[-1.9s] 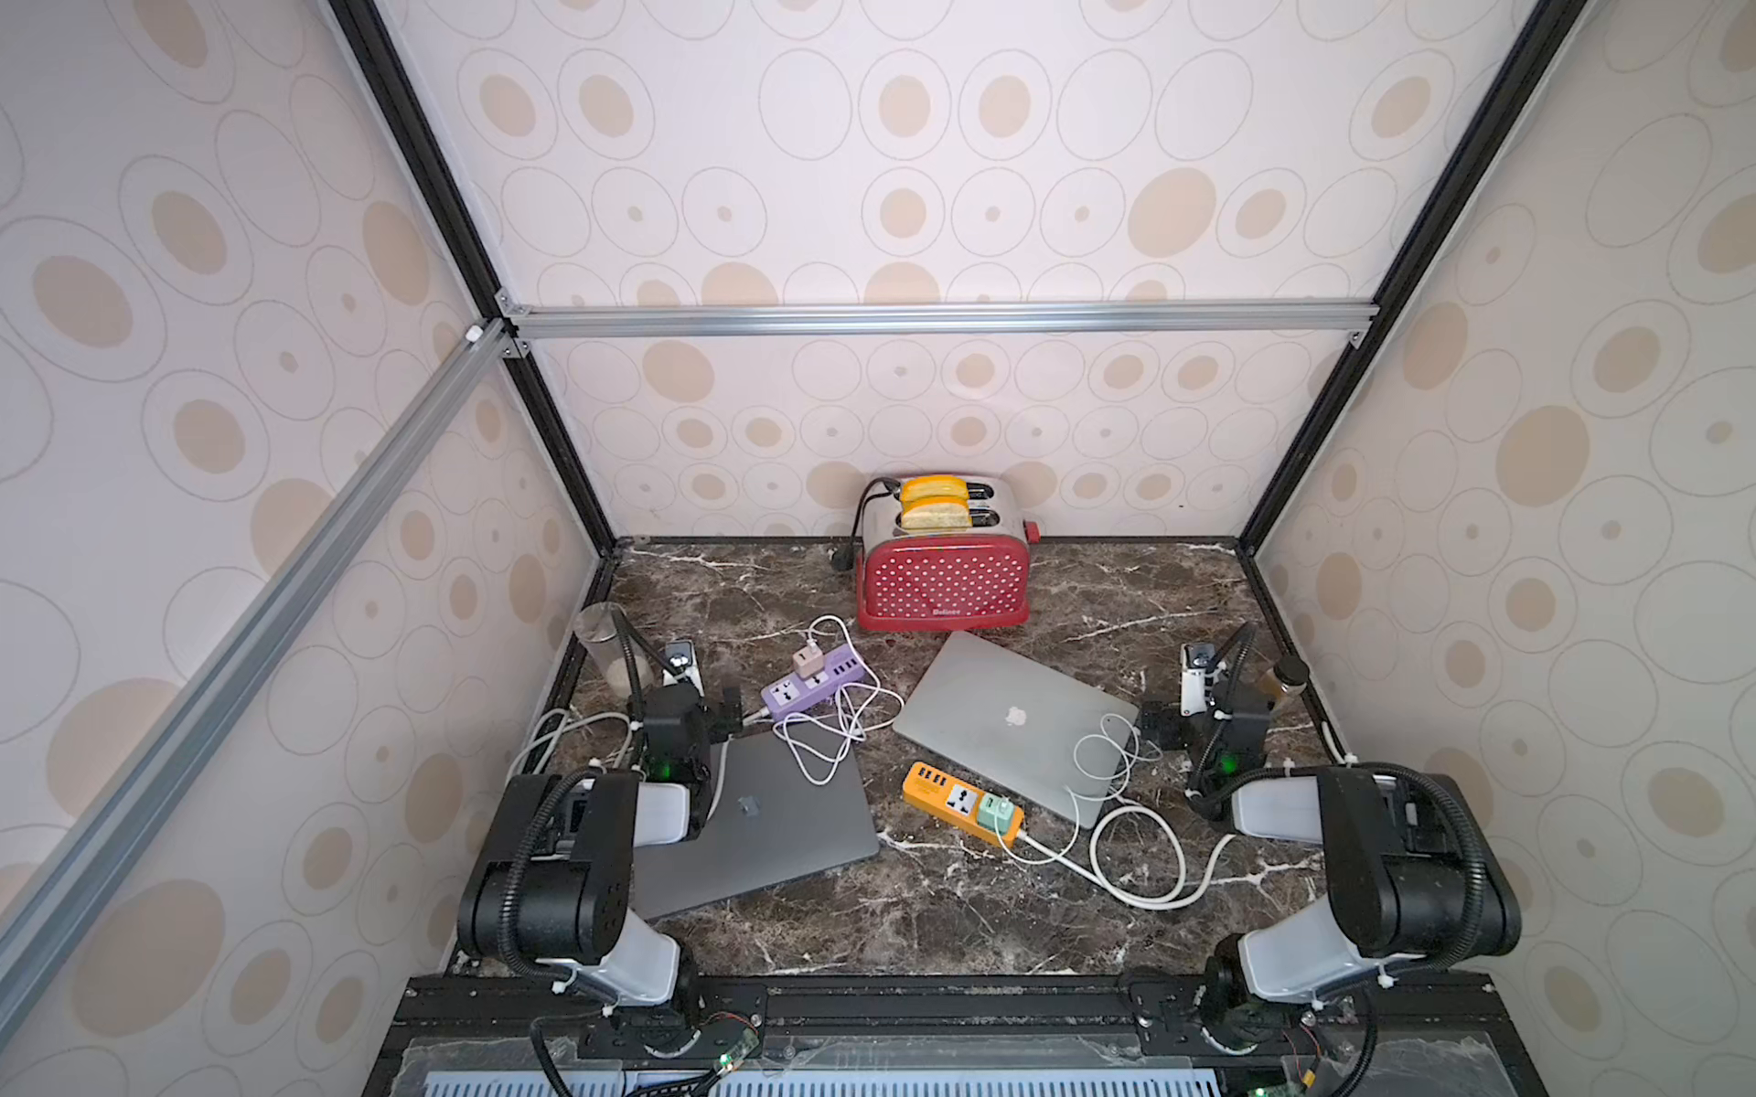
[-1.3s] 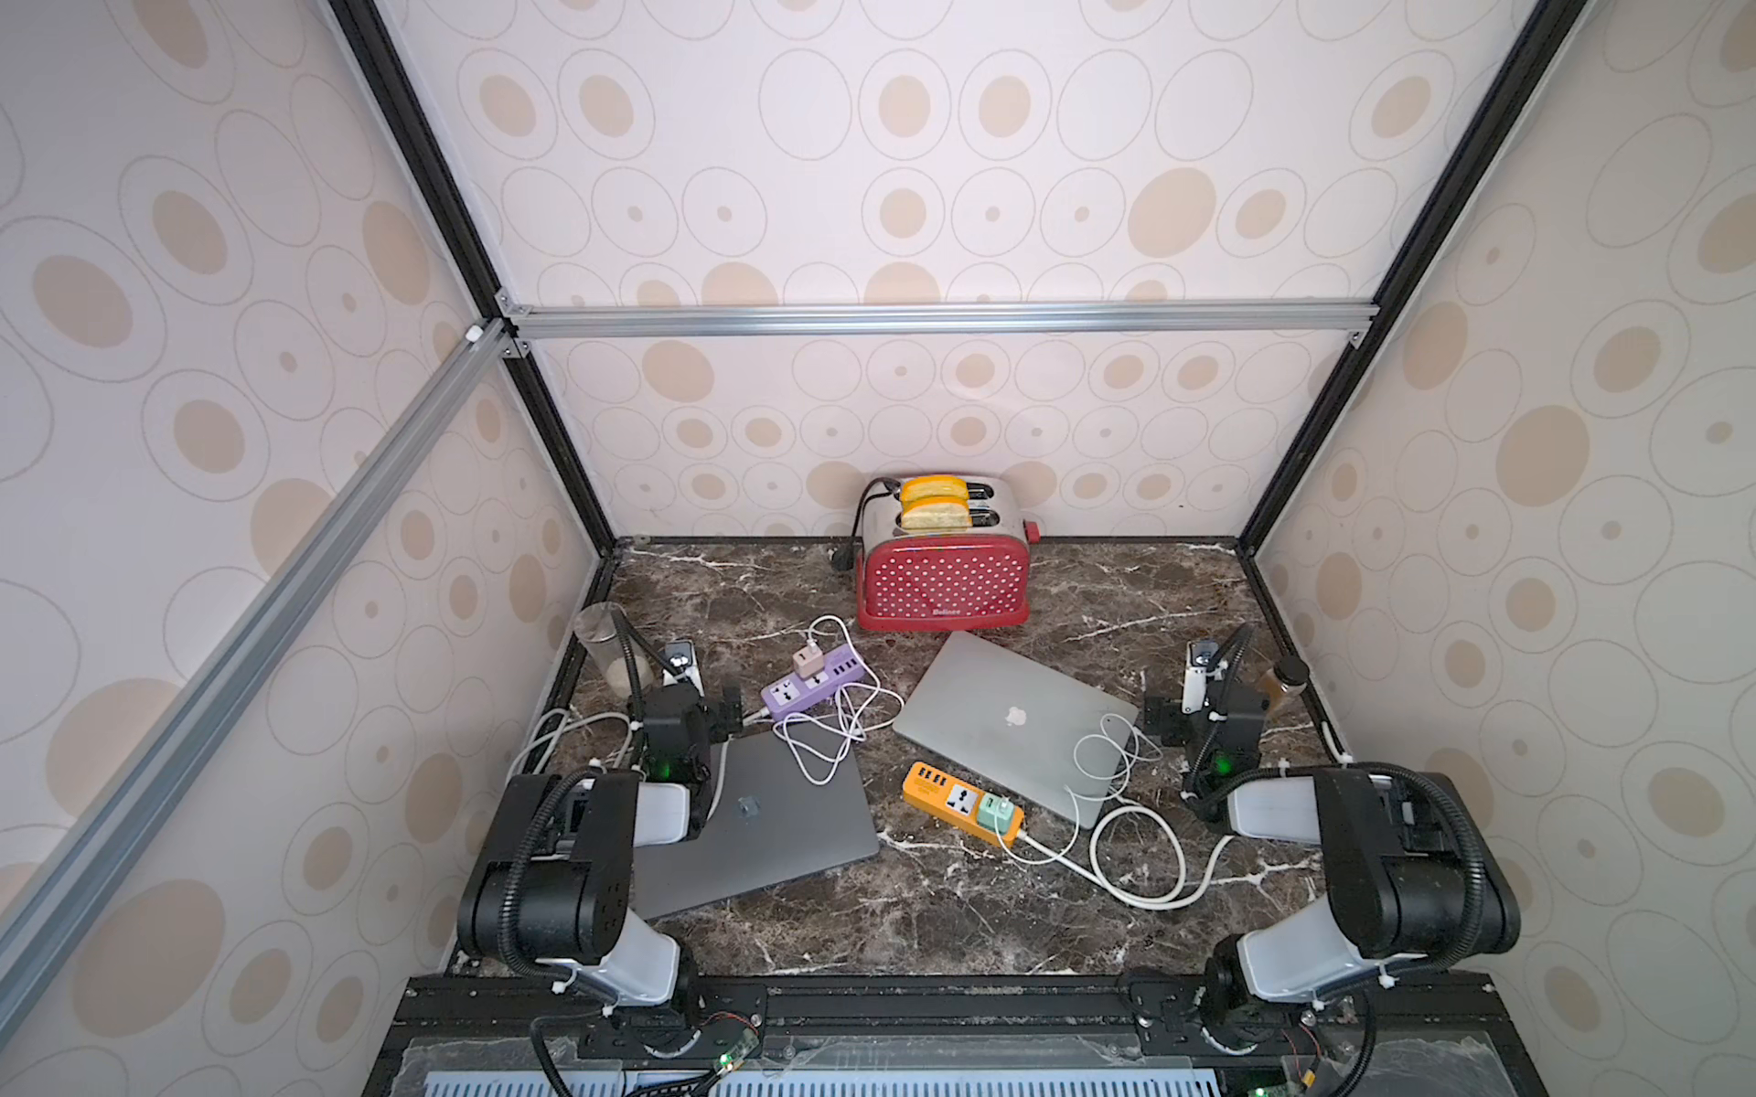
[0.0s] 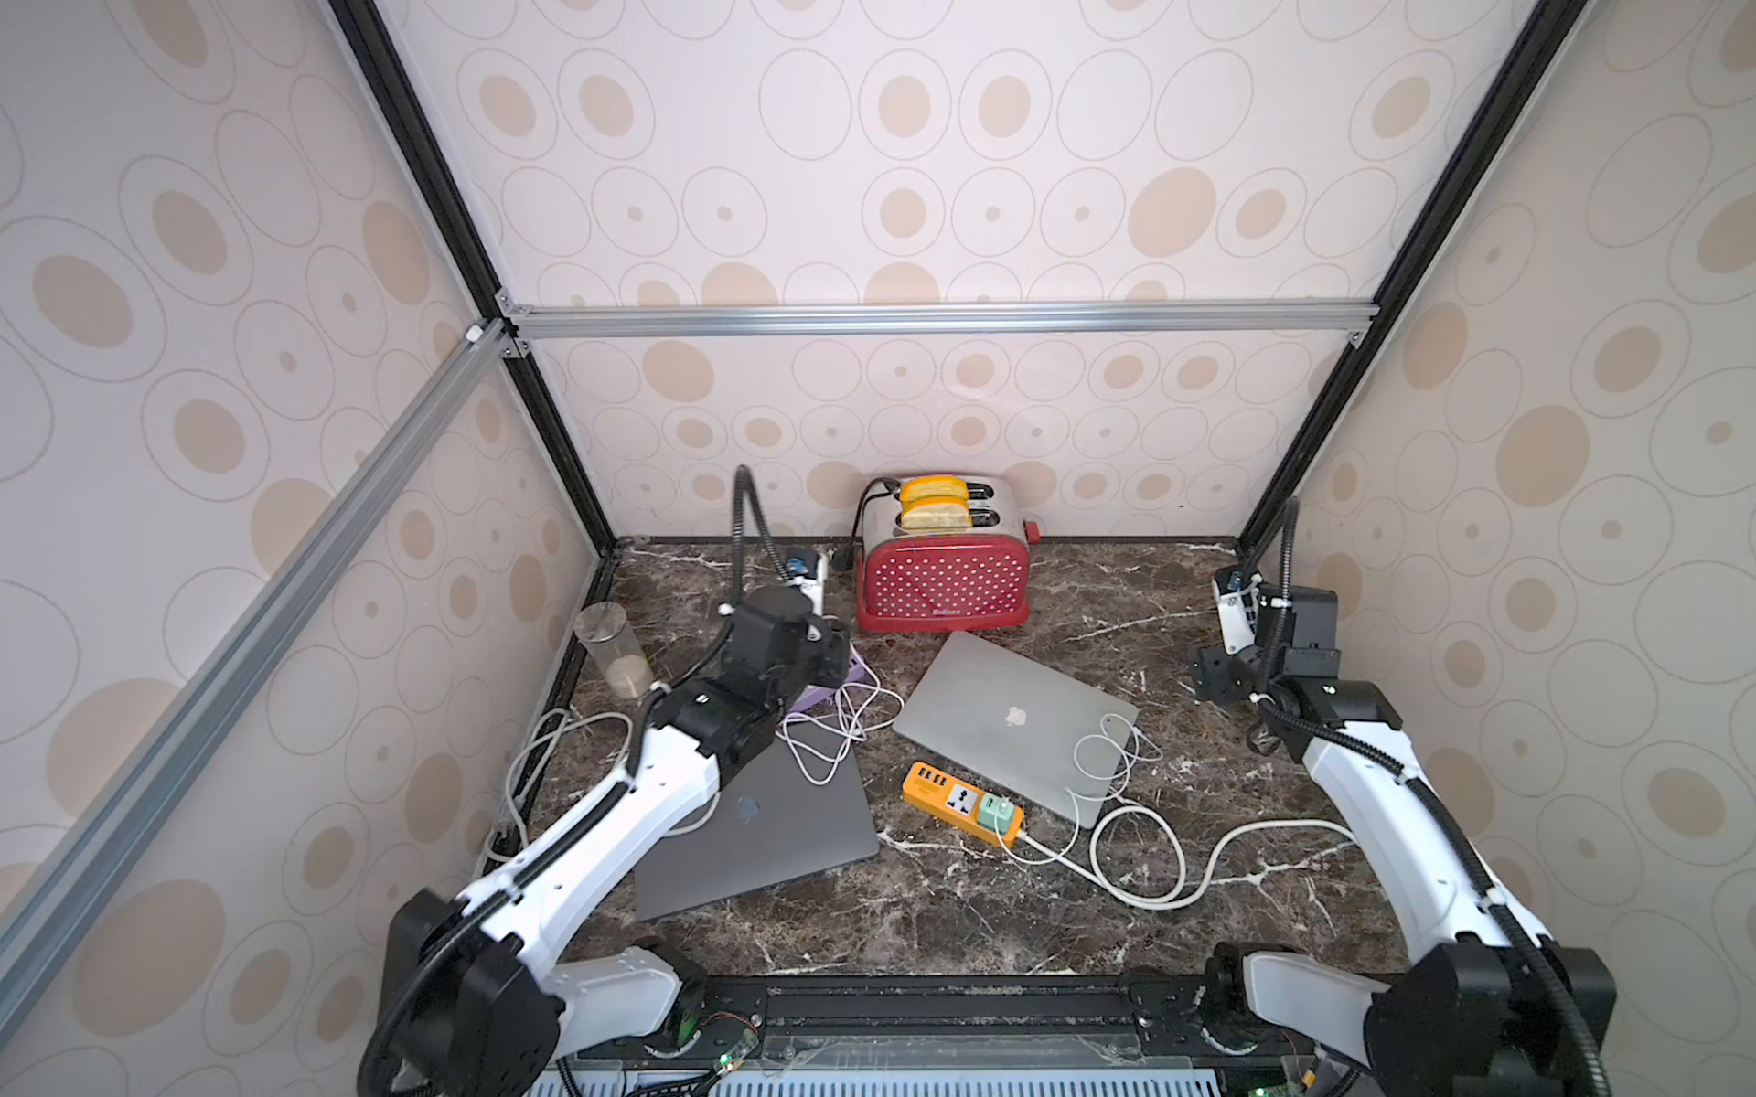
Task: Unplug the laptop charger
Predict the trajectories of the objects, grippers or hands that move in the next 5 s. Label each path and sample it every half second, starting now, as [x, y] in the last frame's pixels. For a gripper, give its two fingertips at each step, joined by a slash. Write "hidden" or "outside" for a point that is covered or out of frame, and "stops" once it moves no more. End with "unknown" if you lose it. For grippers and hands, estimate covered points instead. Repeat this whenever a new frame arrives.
white charging cable: [1095, 776] [1095, 776] [1095, 776] [1095, 776] [1095, 776] [1095, 776] [1095, 778] [1101, 781] [1113, 786] [1107, 816] [1099, 827]
robot's left gripper: [806, 617]/[848, 623] [920, 668]/[948, 680] [920, 710]/[939, 719] [927, 716]/[946, 723] [926, 720]/[944, 727] [925, 724]/[944, 731] [925, 725]/[944, 732] [926, 726]/[945, 732] [926, 730]/[945, 737] [920, 736]/[944, 744] [923, 784]/[947, 792]
robot's right gripper: [1201, 658]/[1269, 644] [1180, 699]/[1213, 681] [1156, 704]/[1176, 692] [1141, 722]/[1155, 714] [1136, 735]/[1145, 729] [1136, 740]/[1144, 735] [1137, 739]/[1142, 736] [1148, 741]/[1152, 738] [1177, 750]/[1181, 747] [1192, 730]/[1233, 713] [1072, 765]/[1104, 738]

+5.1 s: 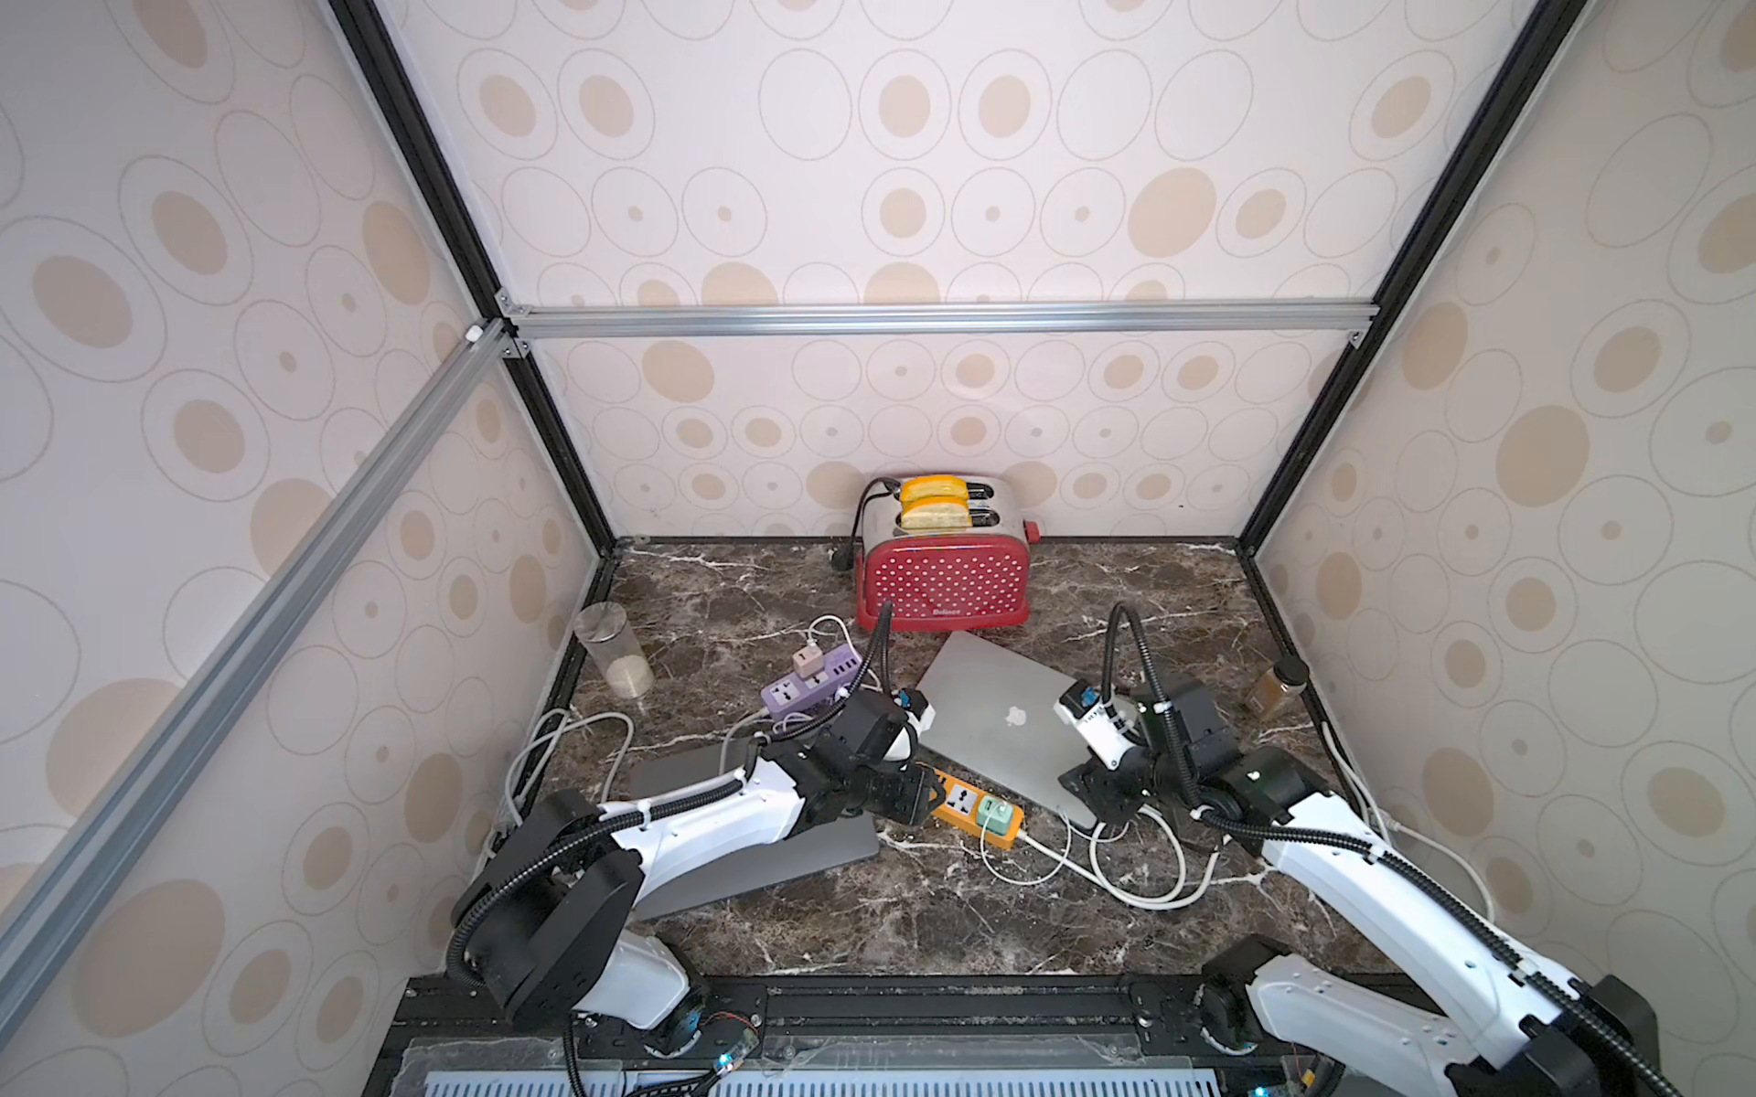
white charging cable: [1097, 828] [1097, 828] [1097, 828] [1097, 828] [1097, 828] [1097, 828] [1097, 828] [1097, 828] [1097, 827] [1102, 811] [1139, 745]
robot's left gripper: [922, 790]/[945, 798] [941, 787]/[963, 793] [958, 790]/[980, 796] [967, 796]/[988, 803] [972, 793]/[994, 799] [972, 792]/[993, 798] [972, 792]/[993, 799] [971, 793]/[993, 800] [976, 799]/[998, 806] [976, 799]/[1000, 807] [997, 752]/[1033, 766]
robot's right gripper: [1064, 780]/[1093, 752] [1026, 811]/[1052, 776] [1011, 821]/[1034, 788] [1009, 815]/[1033, 781] [1008, 813]/[1031, 780] [1001, 817]/[1016, 794] [998, 809]/[1006, 796] [1000, 807]/[1006, 798] [1008, 806]/[1015, 797] [1032, 788]/[1039, 779] [1160, 698]/[1172, 693]

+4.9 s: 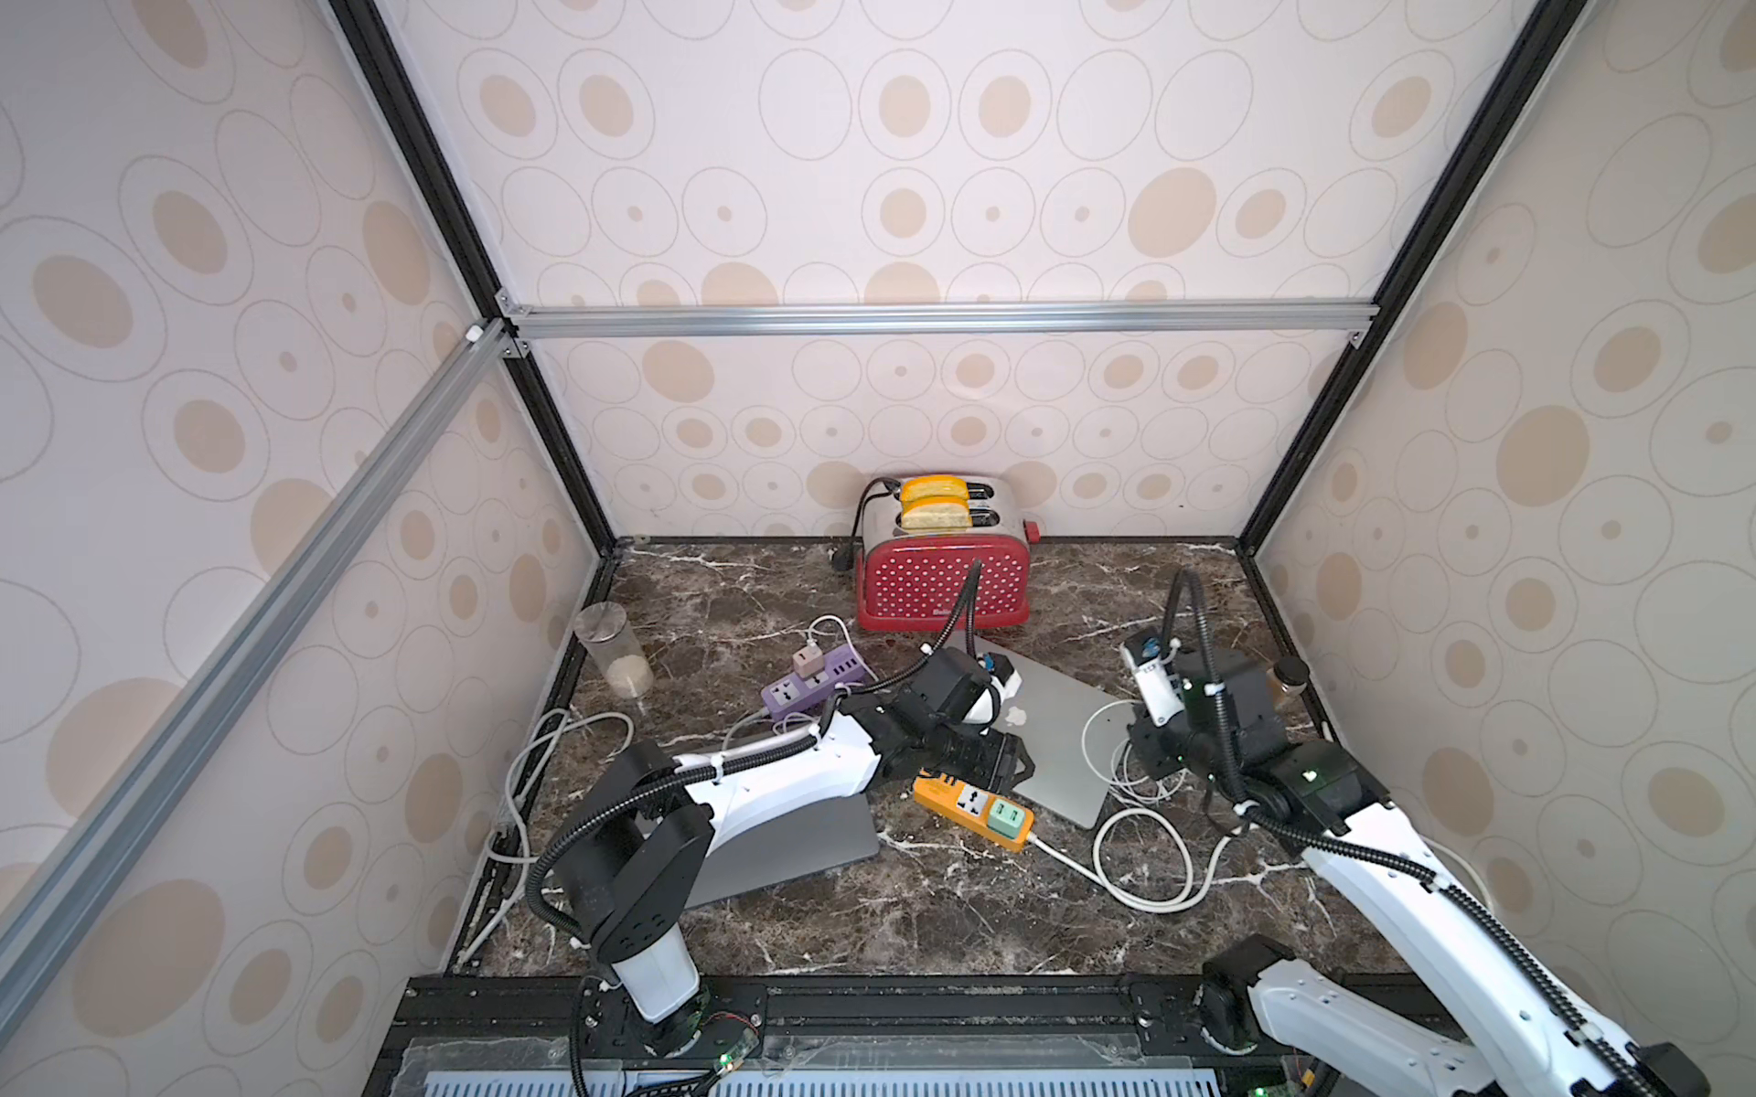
white charging cable: [1133, 751] [1177, 705] [1180, 716] [1185, 730] [1181, 733] [1169, 743] stops
robot's left gripper: [999, 760]/[1033, 773] [947, 725]/[987, 740] [930, 729]/[969, 743] [921, 746]/[959, 760] [924, 751]/[961, 764] [923, 773]/[957, 783] [927, 778]/[959, 787] stops
robot's right gripper: [1140, 710]/[1151, 705] [1212, 626]/[1224, 623] [1181, 675]/[1193, 672] [1169, 700]/[1193, 693] [1171, 666]/[1210, 657] [1065, 699]/[1095, 677] [1012, 775]/[1036, 744] [999, 813]/[1019, 775] [998, 830]/[1017, 796] stops

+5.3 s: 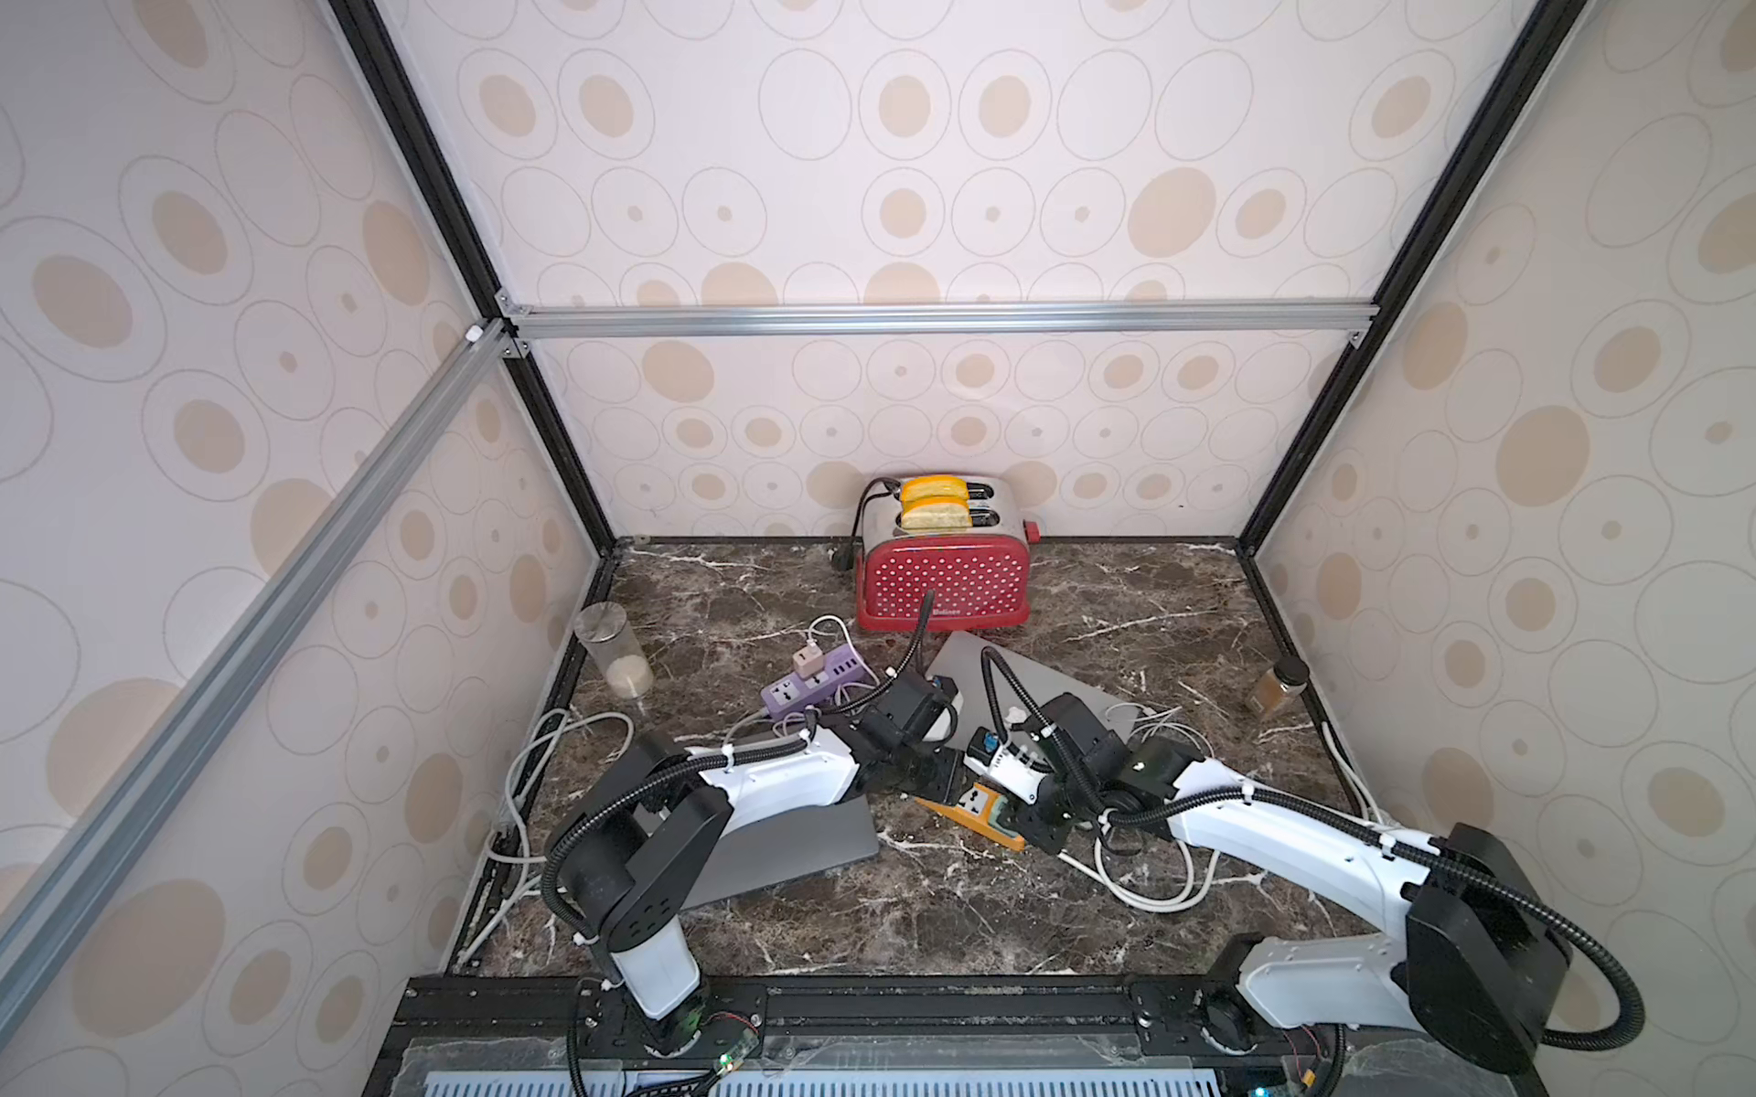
green charger brick: [1007, 817] [1008, 816] [1010, 815] [1011, 815] [1020, 809] [1044, 791] hidden [1177, 682] [1179, 672] stops
robot's left gripper: [940, 777]/[972, 786] [942, 779]/[973, 789] [945, 780]/[976, 790] [946, 782]/[977, 791] [946, 782]/[978, 791] [944, 782]/[976, 791] [931, 770]/[966, 780] [890, 732]/[927, 739] stops
robot's right gripper: [1003, 820]/[1013, 803] [1004, 821]/[1013, 804] [1008, 820]/[1018, 803] [1006, 822]/[1015, 804] [1008, 811]/[1017, 793] [1032, 782]/[1044, 765] [1139, 674]/[1158, 664] [1170, 663]/[1187, 653] [1170, 664]/[1186, 655] [1163, 658]/[1182, 648] [1148, 672]/[1173, 659]

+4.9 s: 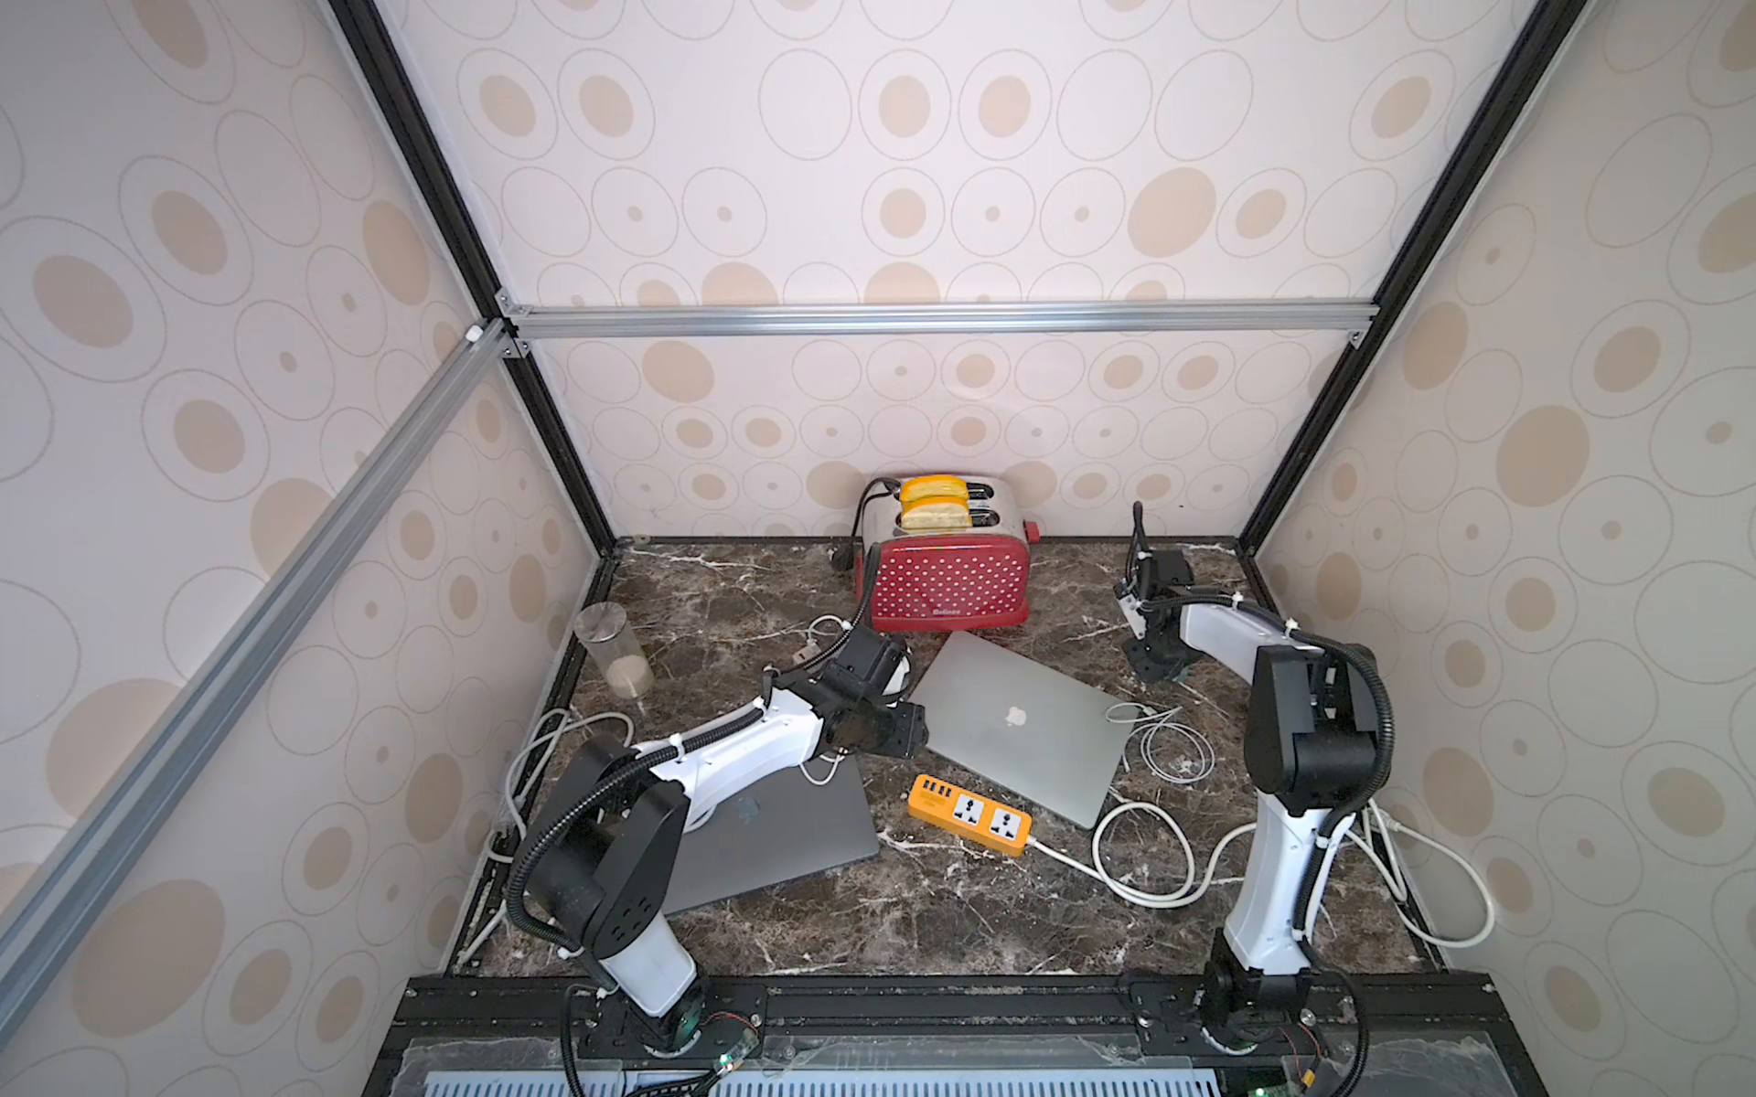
robot's left gripper: [889, 732]/[925, 737] [880, 717]/[917, 723] [807, 731]/[847, 733] [769, 779]/[807, 772] [734, 780]/[772, 769] [748, 795]/[784, 782] stops
robot's right gripper: [1150, 671]/[1174, 658] [1112, 642]/[1141, 628] [987, 699]/[1009, 677] [906, 742]/[918, 717] [882, 783]/[891, 762] [873, 752]/[880, 729] [878, 739]/[884, 716] [870, 736]/[871, 711] [873, 744]/[874, 719] [863, 747]/[864, 725] [859, 738]/[859, 730]

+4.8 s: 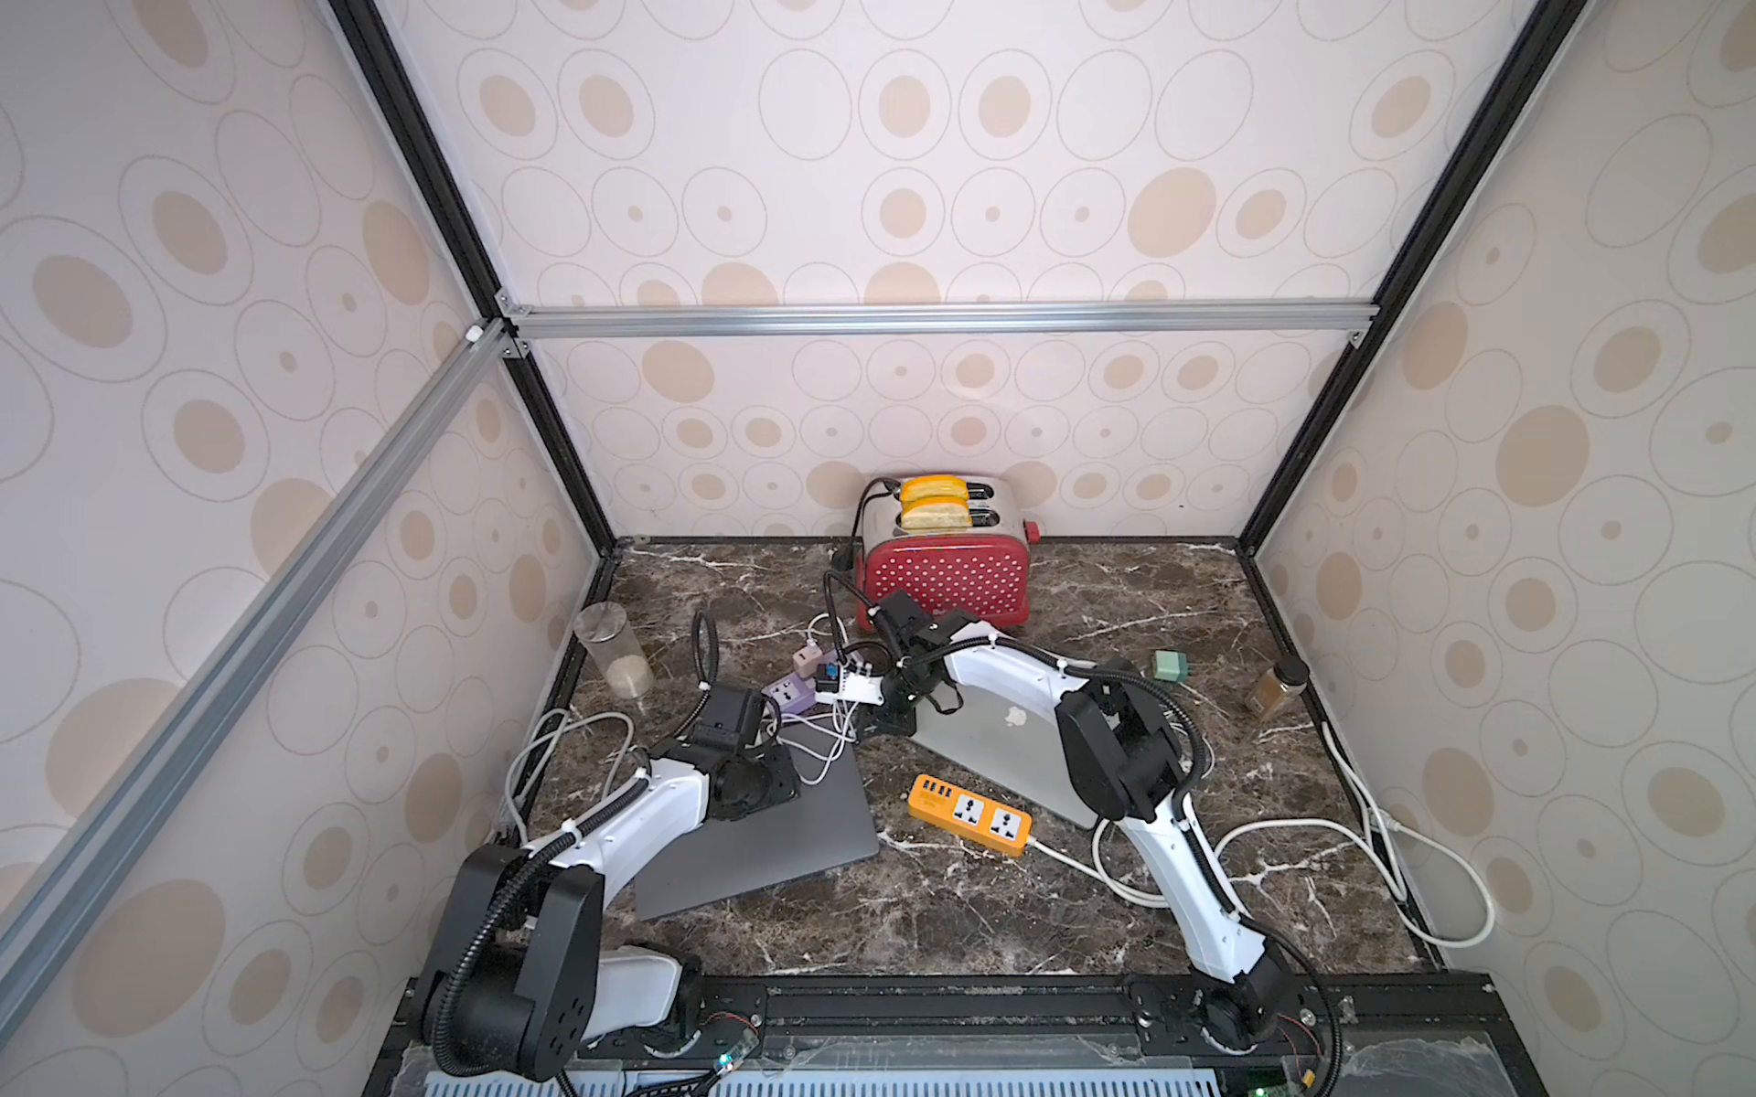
robot's left gripper: [762, 794]/[796, 781] [756, 790]/[792, 776] [756, 789]/[791, 776] [757, 789]/[792, 776] [758, 789]/[792, 776] [756, 788]/[790, 775] [755, 786]/[789, 773] [755, 783]/[789, 770] [750, 784]/[785, 771] [746, 752]/[783, 741] [750, 701]/[786, 693]
robot's right gripper: [858, 738]/[858, 728] [861, 735]/[861, 730] [864, 747]/[863, 724] [860, 744]/[859, 724] [858, 740]/[858, 733] [860, 738]/[860, 731] [863, 736]/[863, 730] [882, 715]/[882, 709] [885, 722]/[887, 698] [888, 690]/[895, 661] [853, 664]/[865, 635]

